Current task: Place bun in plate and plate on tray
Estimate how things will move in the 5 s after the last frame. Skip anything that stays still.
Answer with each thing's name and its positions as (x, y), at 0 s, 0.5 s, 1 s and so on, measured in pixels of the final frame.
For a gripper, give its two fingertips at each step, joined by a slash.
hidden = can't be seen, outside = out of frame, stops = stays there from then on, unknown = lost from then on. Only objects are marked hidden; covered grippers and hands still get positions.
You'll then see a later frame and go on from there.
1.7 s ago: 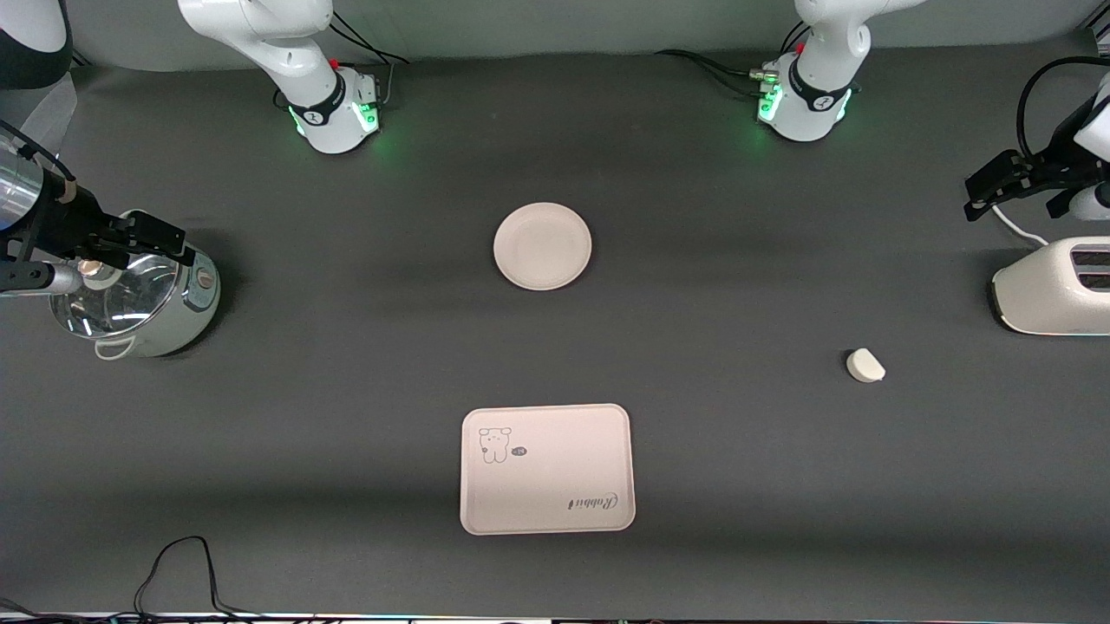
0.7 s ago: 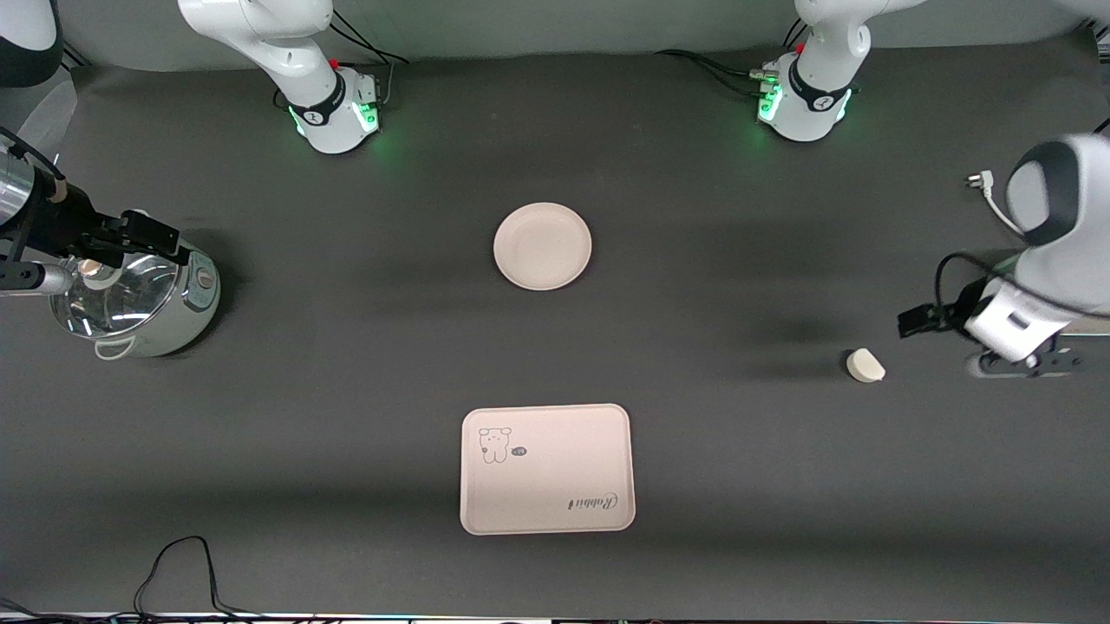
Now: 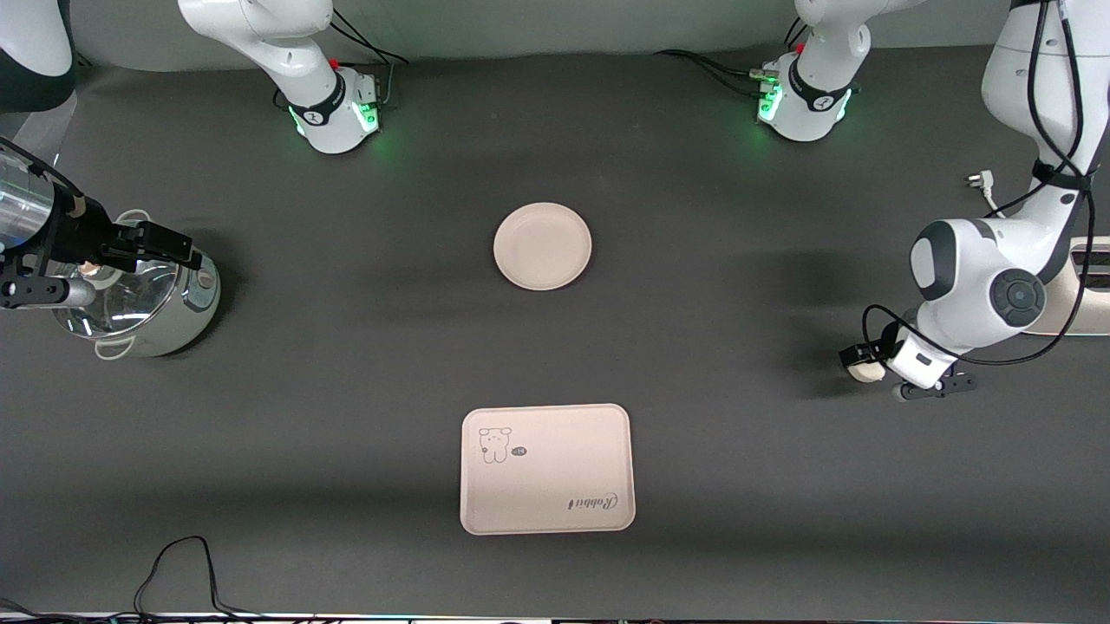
small white bun: (865, 366) (852, 353) (839, 341) (712, 280) (578, 237) (543, 245) (535, 252) stops
robot's left gripper: (845, 362)/(886, 355) (853, 361)/(864, 359) (863, 349)/(867, 348) (701, 267)/(705, 267) (563, 219)/(566, 219) (539, 242)/(544, 242) (525, 245)/(546, 242) (512, 247)/(555, 241) (550, 269)/(601, 263) (763, 332)/(830, 331) (879, 302)/(951, 294)
robot's right gripper: (138, 266)/(197, 264) (160, 298)/(214, 299) (204, 308)/(255, 309) (227, 308)/(276, 308) (232, 311)/(280, 312) (239, 310)/(287, 311) (260, 300)/(305, 300) (297, 294)/(340, 295) (317, 280)/(360, 279) (338, 281)/(377, 283) (380, 275)/(418, 278)

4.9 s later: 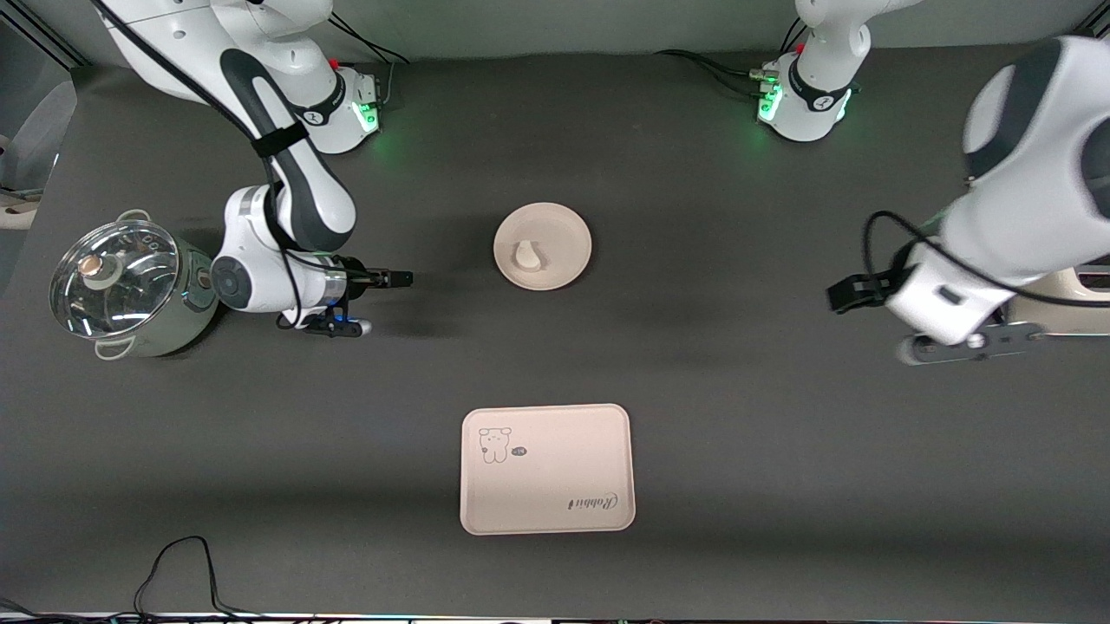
small white bun: (527, 257) (527, 257) (527, 257) (527, 257) (527, 257) (526, 257) (525, 261) (514, 270) (489, 288) (462, 353) (498, 440)
round beige plate: (543, 246) (543, 246) (543, 246) (543, 246) (543, 246) (541, 246) (542, 250) (530, 260) (505, 276) (483, 342) (517, 430)
robot's left gripper: (842, 306)/(912, 297) (948, 296)/(1024, 295) (990, 293)/(1074, 296) (953, 270)/(1028, 276) (933, 240)/(1005, 241) (942, 248)/(1016, 249) (940, 255)/(1013, 255) stops
robot's right gripper: (371, 276)/(409, 278) (402, 269)/(439, 273) (445, 246)/(483, 253) (472, 238)/(509, 243) (483, 241)/(513, 245) (494, 241)/(512, 243) (501, 241)/(507, 242) (484, 249)/(487, 249) (457, 260)/(460, 260) (432, 322)/(435, 323) (469, 401)/(471, 402)

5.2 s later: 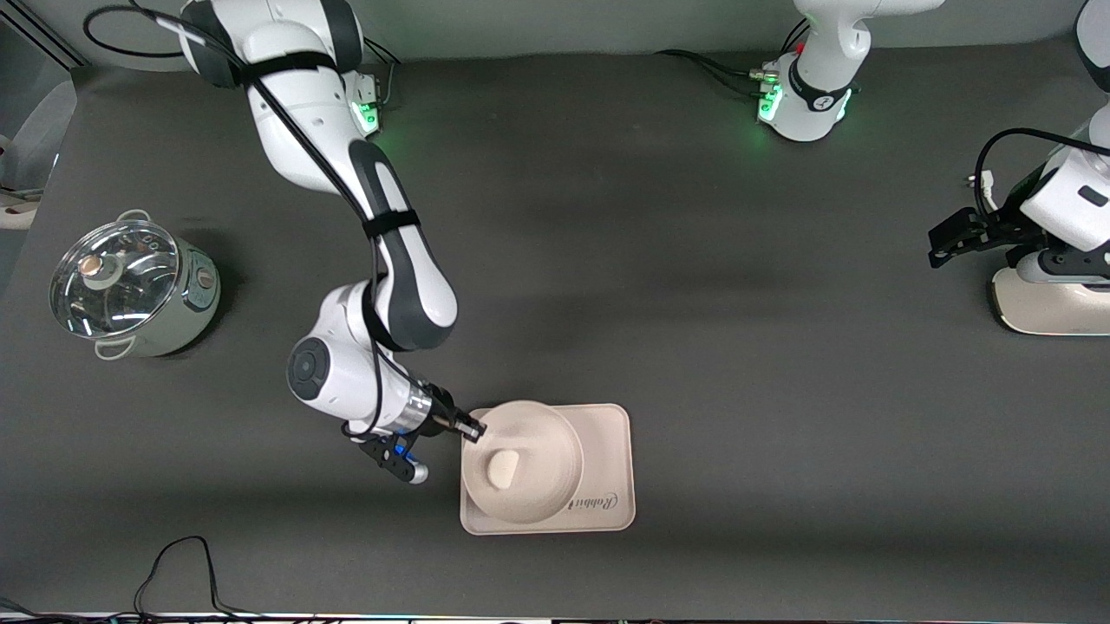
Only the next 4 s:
small white bun: (503, 470) (522, 473) stops
round beige plate: (522, 461) (542, 468) stops
robot's right gripper: (479, 430)/(482, 431) (503, 435)/(505, 437) (503, 434)/(512, 440) (430, 437)/(472, 453) (302, 373)/(360, 382) (228, 338)/(289, 342) (172, 289)/(233, 283) (145, 270)/(206, 263) (151, 262)/(212, 253)

